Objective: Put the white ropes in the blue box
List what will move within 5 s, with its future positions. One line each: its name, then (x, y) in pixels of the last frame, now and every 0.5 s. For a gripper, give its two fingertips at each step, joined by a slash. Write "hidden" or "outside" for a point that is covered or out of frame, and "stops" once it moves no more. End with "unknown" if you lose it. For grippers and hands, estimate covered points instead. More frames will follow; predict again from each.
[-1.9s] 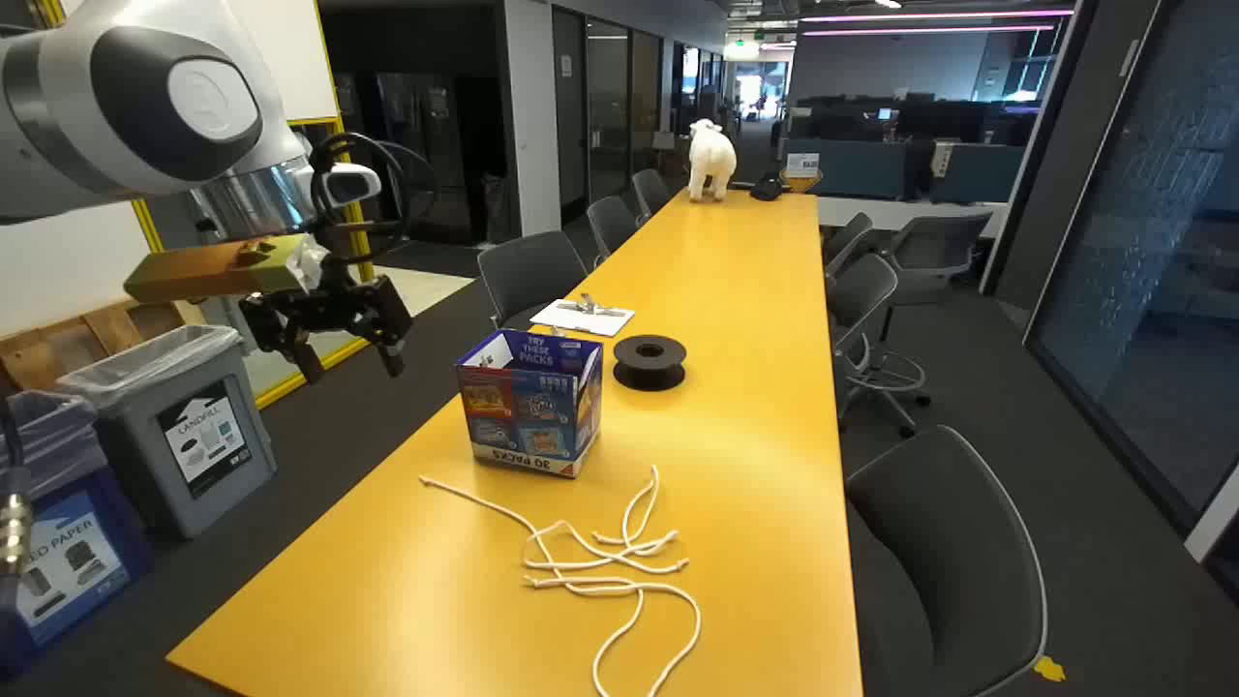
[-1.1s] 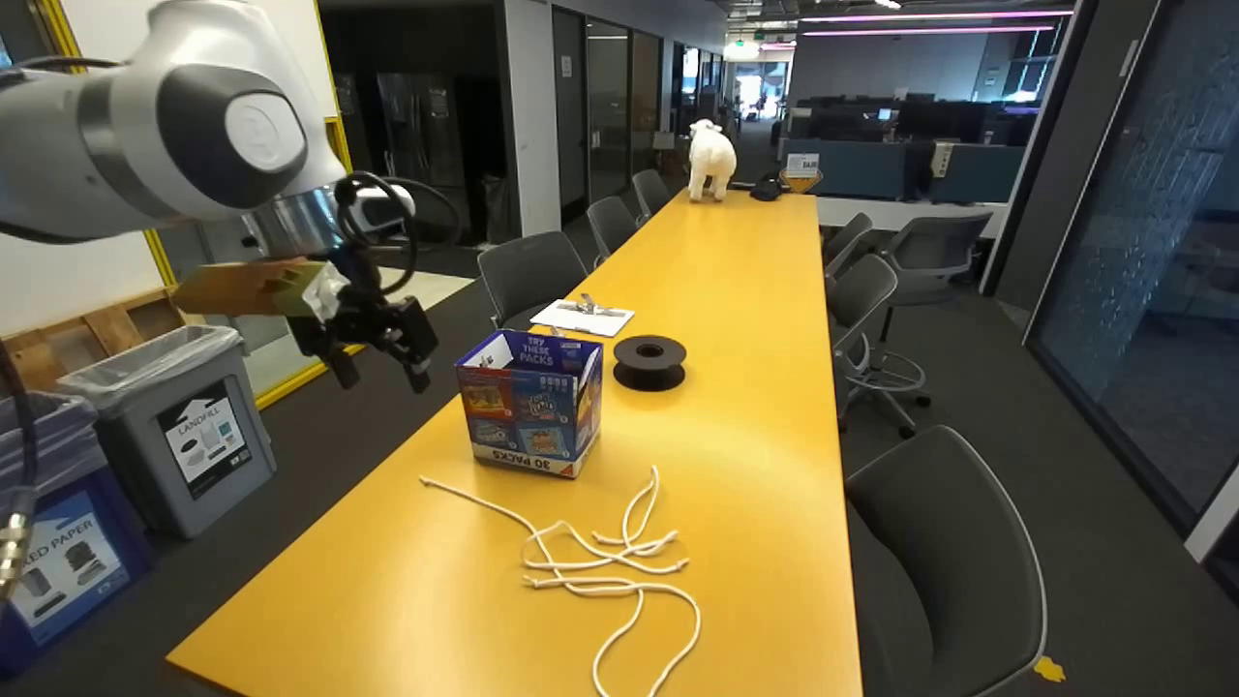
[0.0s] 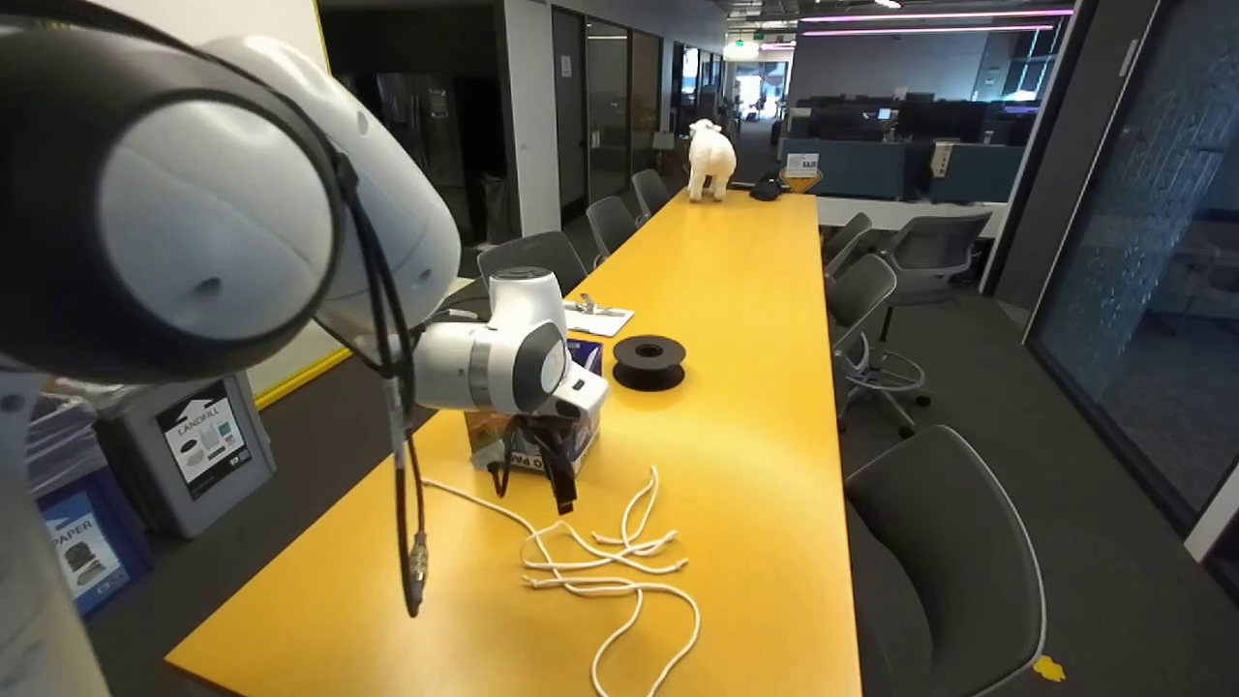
tangled white rope: (612, 536) (612, 536) (612, 536) (612, 536) (612, 536) (612, 536) (612, 535) (614, 530) (616, 524) (616, 487) (613, 384)
gripper: (567, 509)/(552, 471) (560, 553)/(563, 512) (572, 562)/(580, 522) (593, 566)/(596, 525) (608, 565)/(607, 524) (614, 569)/(611, 528) (619, 569)/(615, 534) (623, 554)/(622, 542) (624, 549)/(624, 547) (632, 486)/(632, 485) (619, 369)/(618, 367)

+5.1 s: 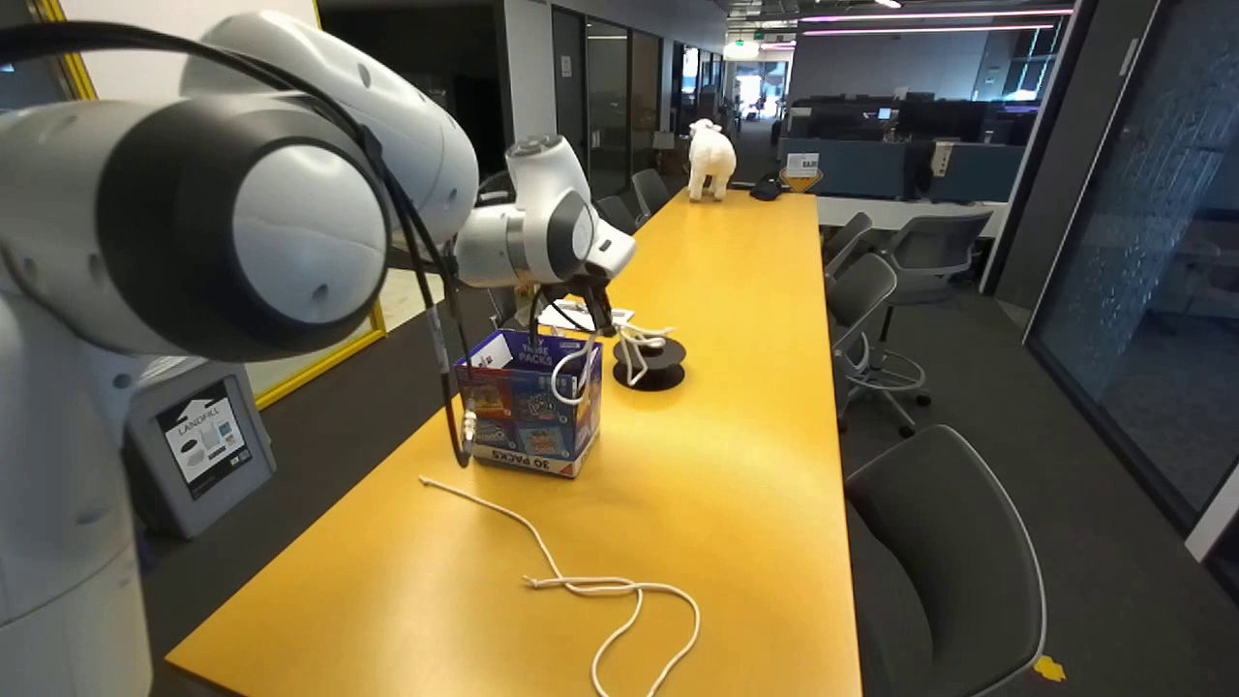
tangled white rope: (612, 356) (558, 287) (538, 319) (547, 332) (542, 344) hidden hidden hidden hidden hidden hidden
gripper: (612, 336)/(611, 335) (555, 264)/(554, 263) (541, 296)/(541, 294) (550, 313)/(550, 312) (533, 328)/(533, 327) (529, 349)/(528, 341) (545, 354)/(541, 333) (550, 326)/(539, 303) (557, 338)/(541, 318) (583, 413)/(567, 387) (626, 547)/(606, 508)

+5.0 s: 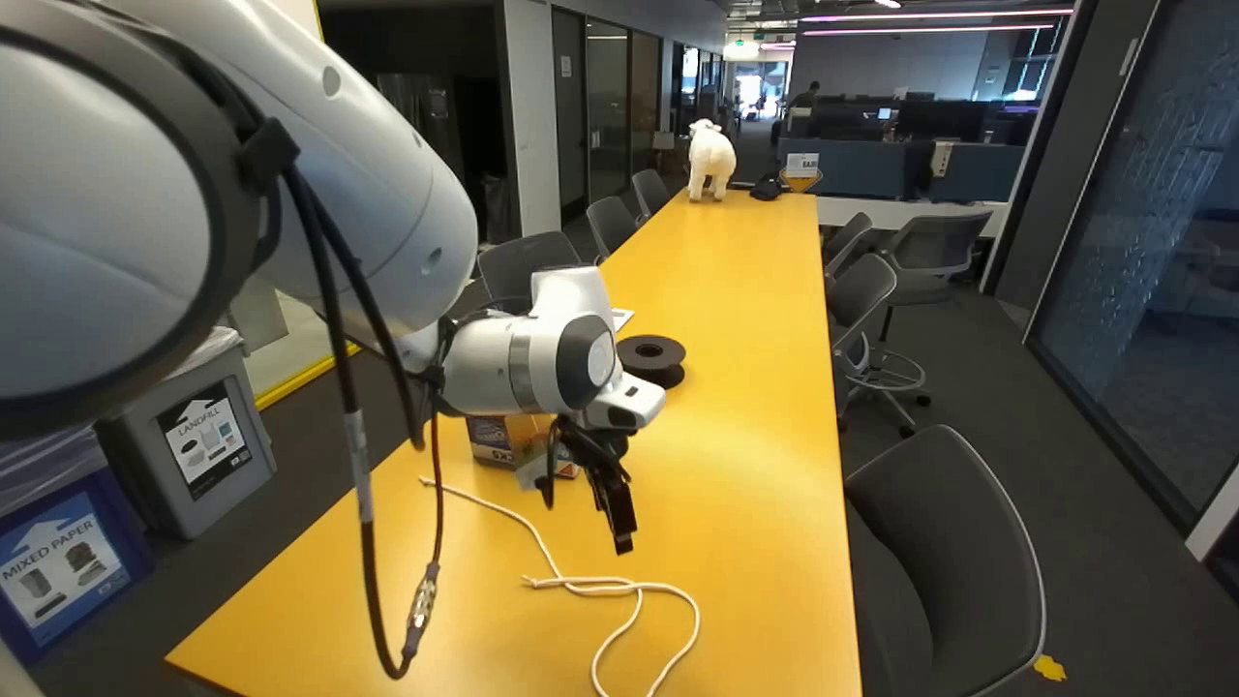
gripper: (626, 547)/(606, 508) (652, 635)/(610, 592) (656, 666)/(603, 631) (650, 672)/(597, 640) (662, 676)/(609, 644) (667, 678)/(614, 646) (671, 678)/(617, 647) (671, 678)/(617, 647) (673, 681)/(619, 651) (685, 685)/(630, 655) (695, 685)/(639, 657)

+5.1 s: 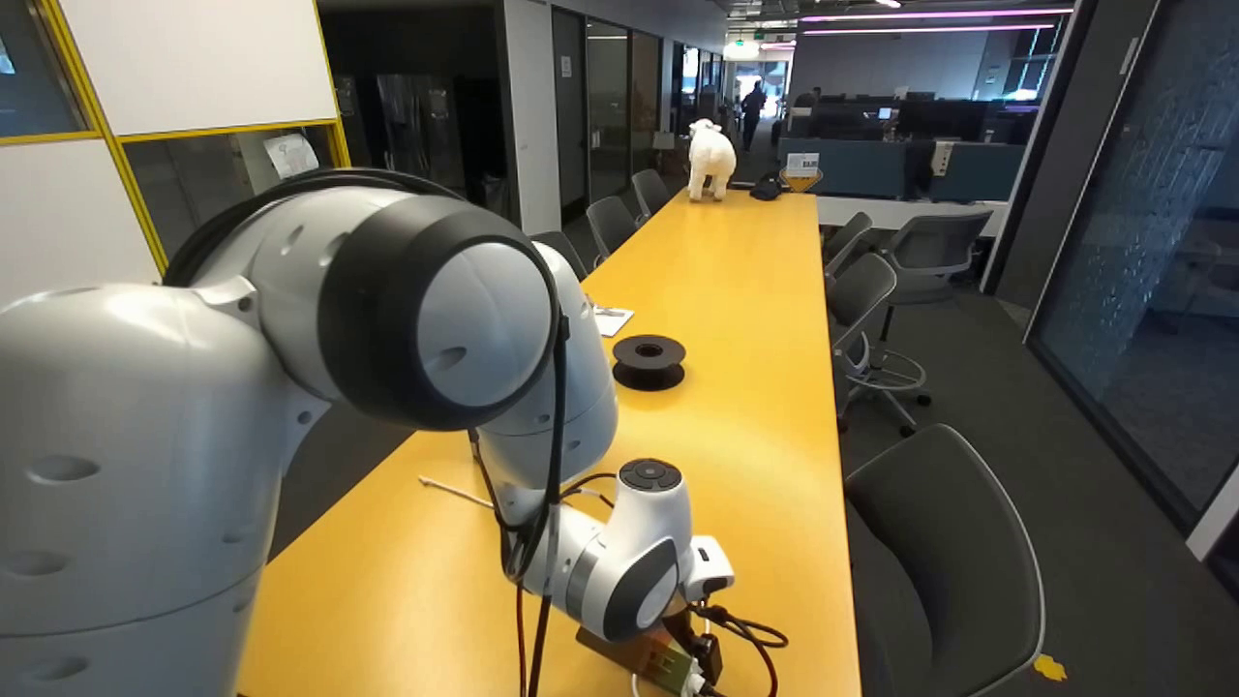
long white rope: (598, 596) (598, 596) (598, 596) (589, 587) (563, 560) (531, 534) (511, 521) stops
gripper: (695, 685)/(639, 657) (693, 685)/(642, 658) (671, 678)/(654, 668) (637, 657)/(637, 656) (595, 603)/(595, 603) (551, 566)/(551, 566) (530, 550)/(530, 550) (511, 546)/(511, 546) (526, 544)/(514, 534) (532, 552)/(510, 528) (535, 540)/(513, 514)

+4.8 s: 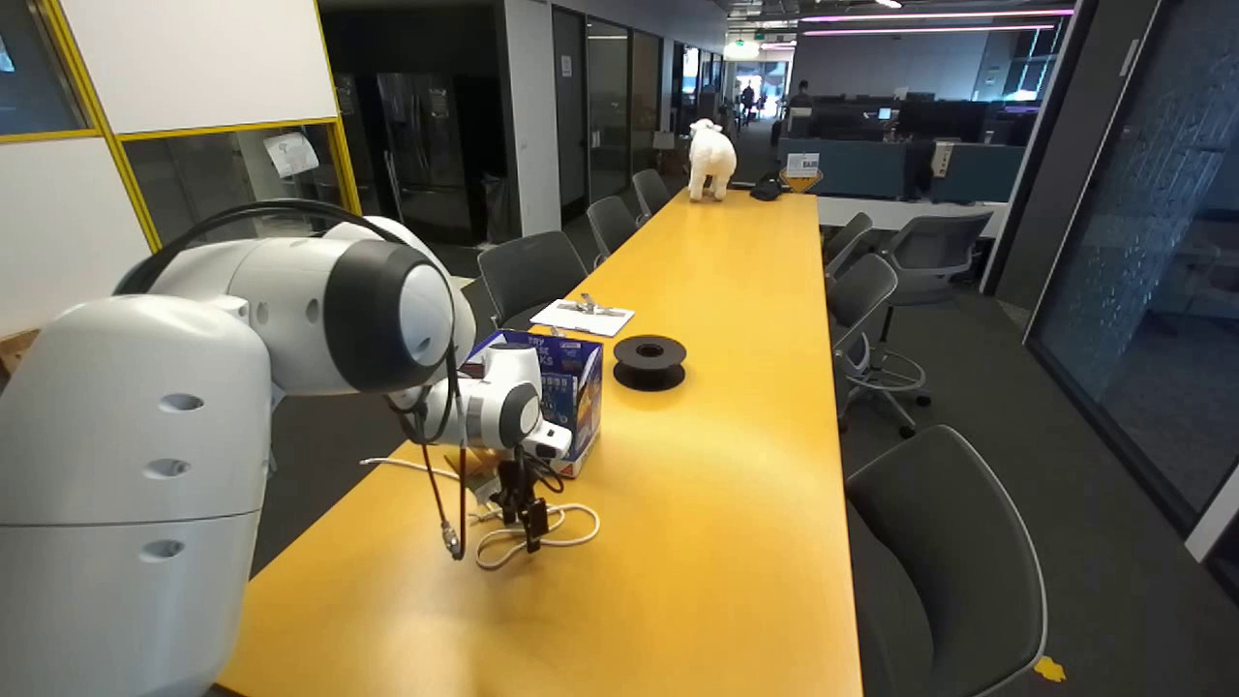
gripper: (534, 549)/(511, 524) (536, 529)/(520, 499) (528, 527)/(530, 495) (516, 539)/(526, 507) (516, 543)/(523, 512) (530, 539)/(529, 506) (539, 545)/(534, 512) stops

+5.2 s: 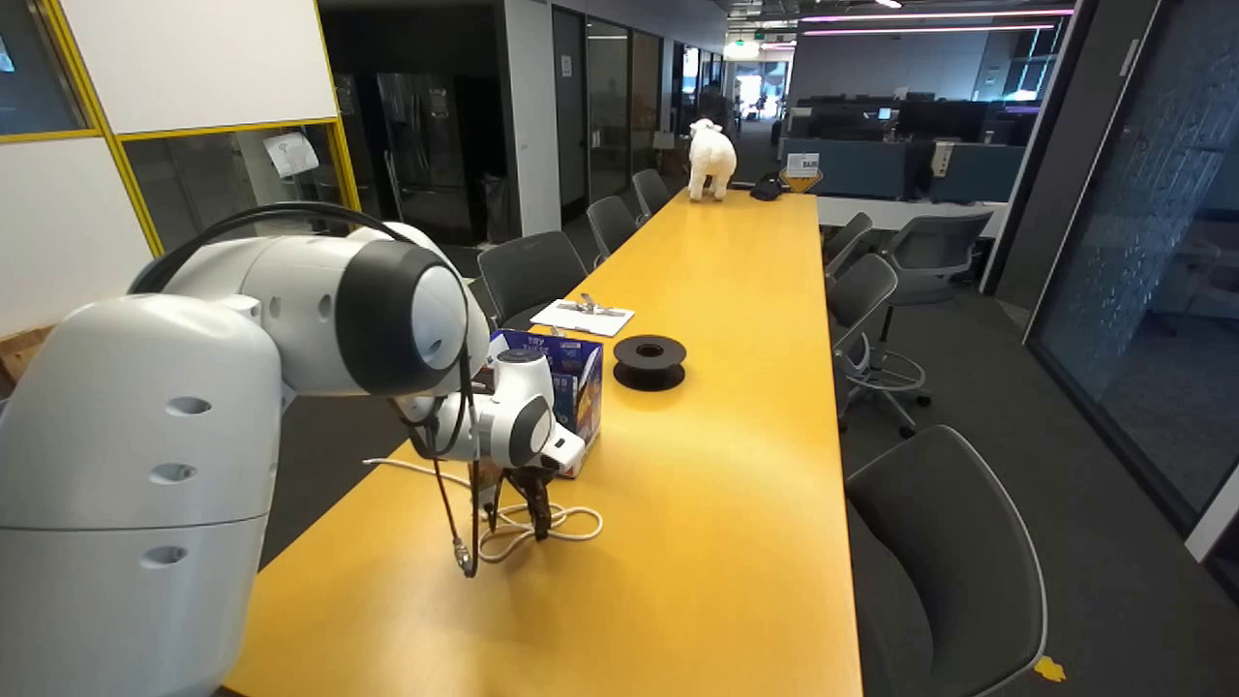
long white rope: (511, 517) (525, 481) (539, 446) (552, 407) (552, 315) (534, 241) (540, 201) (550, 190) (554, 190) (534, 248) (522, 297)
gripper: (542, 537)/(538, 523) (549, 530)/(549, 527) (575, 483)/(574, 480) (572, 381)/(571, 378) (555, 272)/(554, 269) (530, 192)/(529, 189) (532, 141)/(532, 137) (545, 125)/(544, 121) (548, 139)/(547, 136) (532, 209)/(532, 206) (517, 271)/(517, 268)

